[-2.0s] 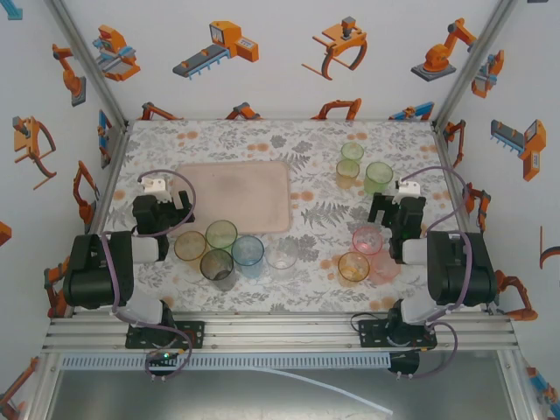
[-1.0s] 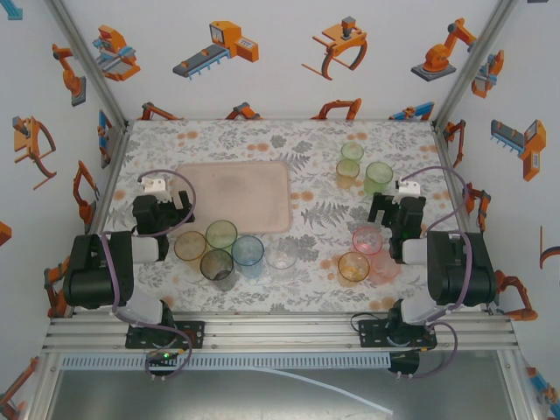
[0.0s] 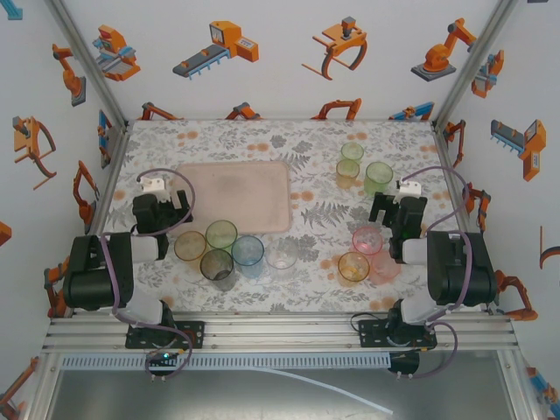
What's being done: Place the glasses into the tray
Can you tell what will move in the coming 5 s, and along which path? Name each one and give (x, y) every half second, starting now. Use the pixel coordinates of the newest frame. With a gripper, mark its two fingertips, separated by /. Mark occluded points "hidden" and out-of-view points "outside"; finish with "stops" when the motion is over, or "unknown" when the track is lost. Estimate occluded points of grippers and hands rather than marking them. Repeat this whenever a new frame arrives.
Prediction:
tall amber glass: (192, 251) (192, 251) (192, 251) (192, 251) (192, 251) (192, 251) (192, 251) (192, 251) (190, 252) (187, 255) (176, 242)
robot's left gripper: (155, 198)/(184, 195) (141, 187)/(172, 182) (132, 183)/(165, 178) (129, 196)/(164, 195) (143, 219)/(176, 230) (157, 218)/(184, 231) (170, 222)/(186, 232) (177, 226)/(187, 233) (181, 228)/(186, 232) (181, 229)/(183, 230) (170, 223)/(171, 224)
robot's right gripper: (381, 198)/(411, 203) (383, 198)/(412, 203) (394, 190)/(424, 198) (413, 169)/(445, 183) (388, 169)/(424, 180) (350, 184)/(386, 186) (329, 196)/(359, 194) (329, 197)/(359, 197) stops

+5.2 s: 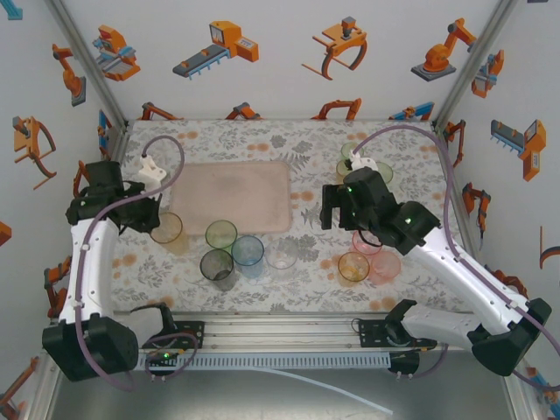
tall amber glass: (170, 234) (169, 214) stops
robot's left gripper: (159, 210)/(161, 211) (157, 189)/(159, 190) (158, 188)/(160, 188) (158, 190)/(161, 191) (153, 188)/(166, 192) (137, 171)/(161, 178) (155, 177)/(184, 197) (204, 193)/(223, 217) (213, 201)/(229, 223) (220, 206)/(230, 220) (222, 211)/(230, 223)
robot's right gripper: (328, 200)/(358, 200) (327, 202)/(357, 202) (325, 203)/(355, 203) (325, 203)/(354, 203) (325, 204)/(354, 204) (329, 203)/(358, 203) (327, 206)/(356, 208) (328, 205)/(357, 209) (332, 209)/(359, 214) (334, 211)/(362, 216) (338, 213)/(365, 217)

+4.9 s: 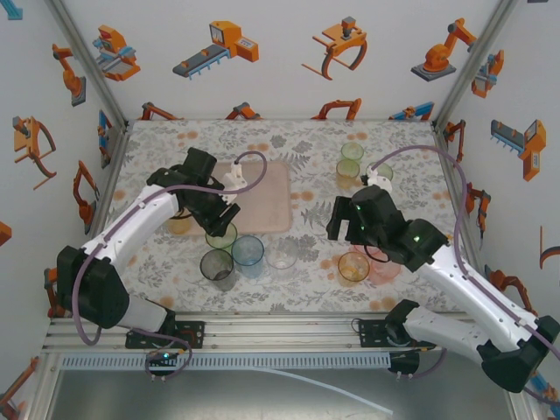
tall green glass: (222, 240) (222, 240) (223, 239) (222, 235) (220, 221) (207, 189) (188, 168) (175, 171) (175, 177) (177, 182) (177, 183)
robot's left gripper: (221, 211)/(230, 223) (224, 213)/(229, 221) (225, 215)/(227, 219) (224, 214)/(226, 216) (220, 202)/(222, 204) (212, 162)/(214, 165) (172, 140)/(176, 141) (161, 149)/(164, 150) (163, 157)/(166, 158) (165, 162)/(168, 163) (164, 163)/(171, 165)

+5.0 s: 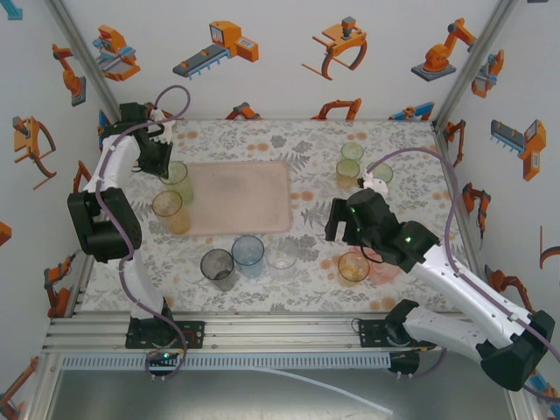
robot's left gripper: (165, 163)/(170, 164) (161, 160)/(174, 164) (157, 154)/(172, 158) (147, 149)/(162, 154) (181, 166)/(199, 179) (200, 192)/(218, 209) (217, 206)/(231, 225) (210, 223)/(222, 241) (211, 235)/(220, 251) (212, 239)/(218, 251) (213, 241)/(216, 246)

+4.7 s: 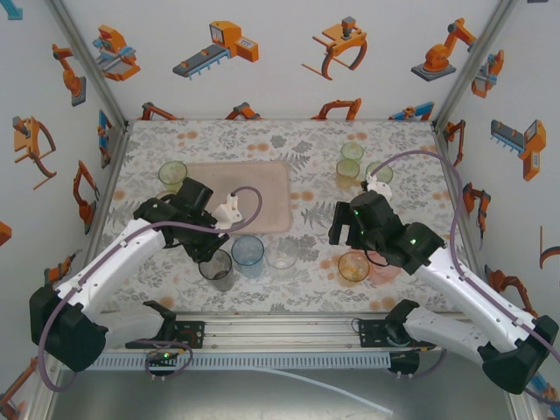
tall smoky gray glass: (216, 270) (212, 268) (209, 266) (208, 254) (217, 213) (220, 167) (205, 143) (188, 149) (185, 156) stops
robot's left gripper: (213, 240)/(218, 249) (212, 242)/(214, 245) (210, 240)/(212, 243) (208, 228)/(210, 231) (211, 195)/(213, 197) (221, 140)/(223, 142) (194, 123)/(197, 124) (178, 126)/(181, 127) (176, 134)/(178, 135) (176, 137)/(179, 138) (173, 137)/(179, 140)

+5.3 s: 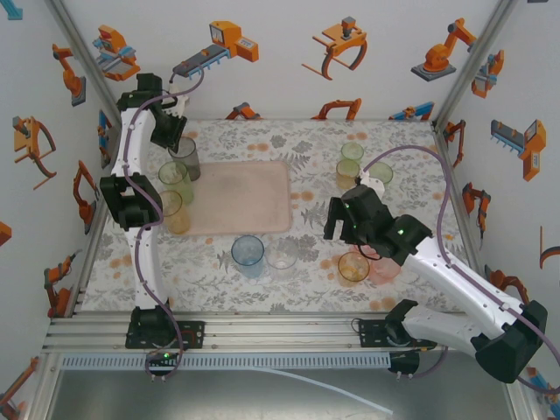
robot's left gripper: (170, 135)/(181, 139) (165, 130)/(181, 137) (155, 114)/(174, 123) (165, 108)/(185, 120) (198, 159)/(215, 171) (216, 185)/(231, 198) (232, 207)/(244, 219) (236, 213)/(247, 225) (238, 219)/(247, 230) (240, 222)/(248, 231) (241, 222)/(249, 231)

